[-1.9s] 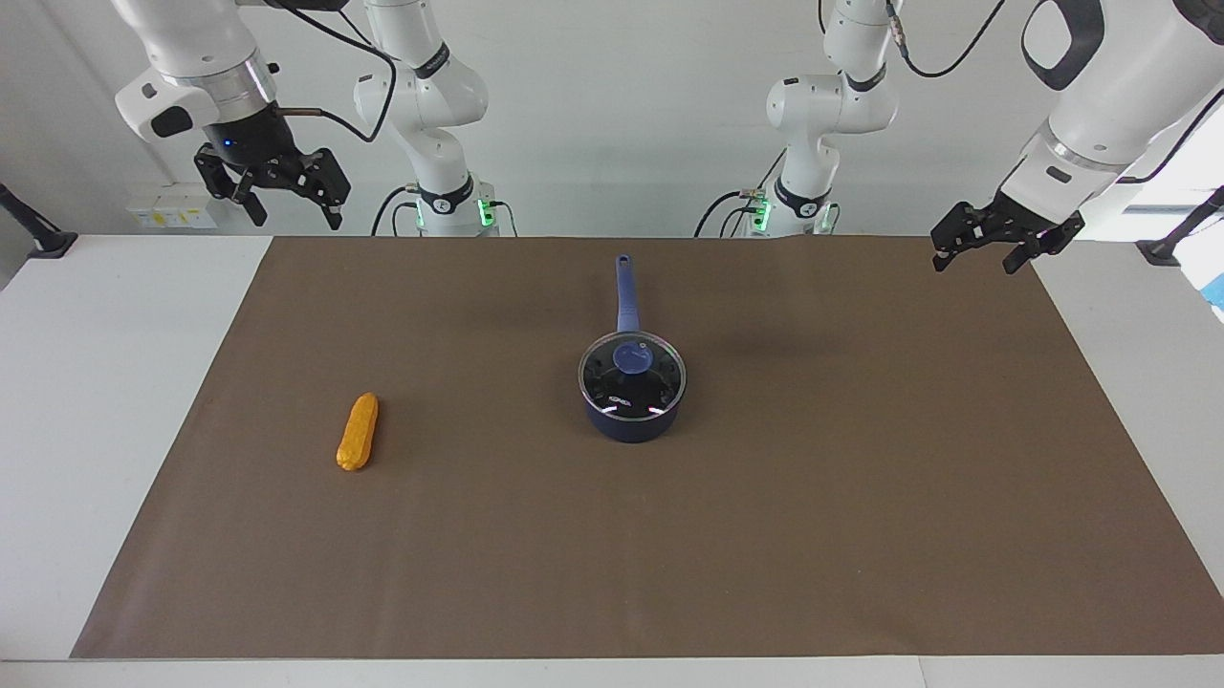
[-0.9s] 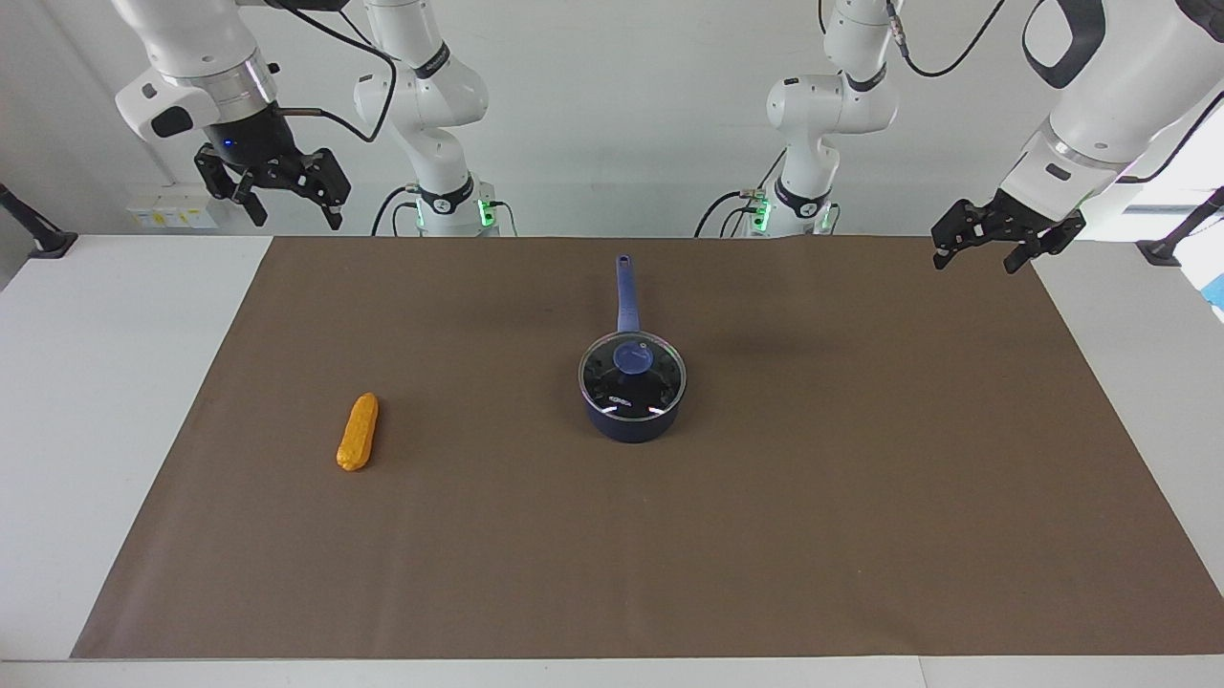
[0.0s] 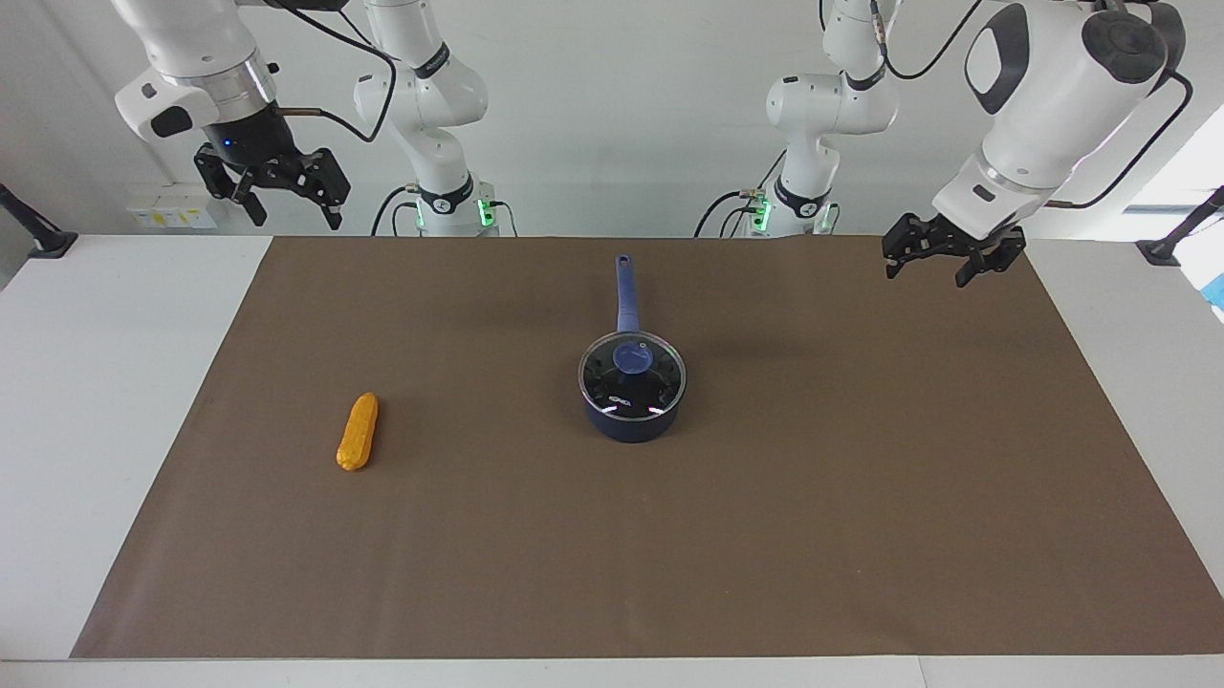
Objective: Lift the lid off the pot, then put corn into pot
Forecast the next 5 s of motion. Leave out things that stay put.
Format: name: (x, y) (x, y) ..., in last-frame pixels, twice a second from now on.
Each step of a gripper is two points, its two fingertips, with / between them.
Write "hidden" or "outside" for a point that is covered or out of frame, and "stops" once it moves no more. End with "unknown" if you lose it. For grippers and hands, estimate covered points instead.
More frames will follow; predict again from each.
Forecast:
orange corn cob: (358, 432) (358, 432) (358, 432) (358, 432) (358, 432) (357, 432) (348, 413) (331, 351) (315, 297) (302, 277) (310, 276)
robot's left gripper: (895, 274)/(960, 281) (840, 288)/(903, 301) (774, 298)/(836, 311) (715, 311)/(775, 319) (648, 342)/(705, 344) (617, 357)/(673, 358) (609, 363)/(664, 362) (604, 360)/(659, 359) (606, 362)/(655, 360) stops
robot's right gripper: (263, 220)/(334, 224) (270, 229)/(339, 229) (281, 343)/(344, 344) (302, 426)/(359, 428) (323, 444)/(375, 448) (339, 448)/(367, 450) (338, 440)/(361, 441) (318, 369)/(344, 368) (307, 311)/(334, 310) (295, 286)/(324, 286) (302, 287)/(331, 286)

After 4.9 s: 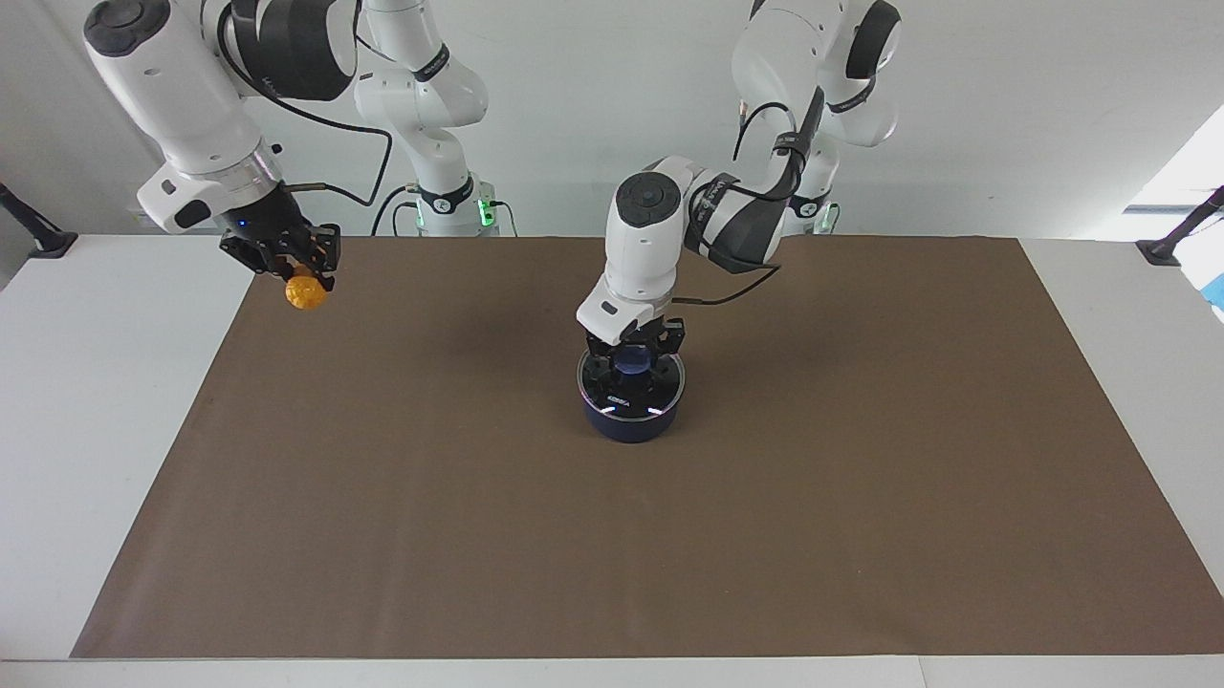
orange corn cob: (304, 275) (327, 277) (405, 278) (531, 309) (606, 347) (634, 373) (631, 385) stops
glass lid with blue knob: (631, 375) (693, 366) (763, 372) (851, 377) (911, 356) (941, 329) (947, 333) (941, 340) stops
robot's left gripper: (612, 366)/(650, 364) (661, 349)/(701, 345) (747, 358)/(787, 353) (839, 373)/(881, 370) (914, 334)/(955, 334) (935, 318)/(972, 318) (942, 324)/(976, 326) (937, 330)/(969, 333) (933, 329)/(973, 335) (951, 328)/(1002, 335) (946, 329)/(1003, 337)
robot's right gripper: (299, 287)/(328, 286) (309, 287)/(338, 286) (391, 285)/(419, 282) (532, 311)/(558, 311) (604, 362)/(629, 361) (622, 380)/(646, 378) (619, 390)/(642, 389) (618, 397)/(641, 395) (624, 401)/(647, 399) (612, 401)/(655, 397) (552, 357)/(612, 357)

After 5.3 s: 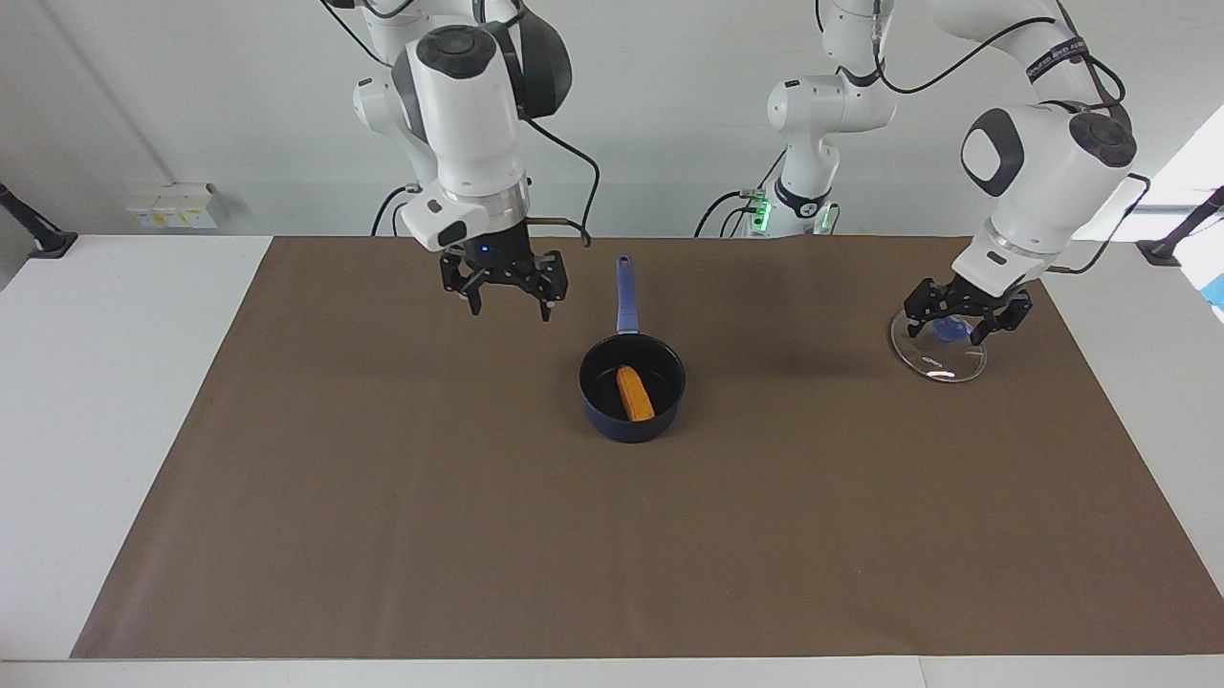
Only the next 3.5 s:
robot's left gripper: (916, 334)/(974, 341) (921, 306)/(984, 313) (936, 267)/(1001, 273) (935, 261)/(1000, 267) (939, 241)/(1007, 247) stops
robot's right gripper: (479, 310)/(542, 316) (408, 238)/(473, 250) (311, 197)/(379, 205) (270, 196)/(340, 202) (280, 218)/(348, 223) (287, 221)/(354, 225) (281, 215)/(349, 220) (278, 213)/(346, 218)

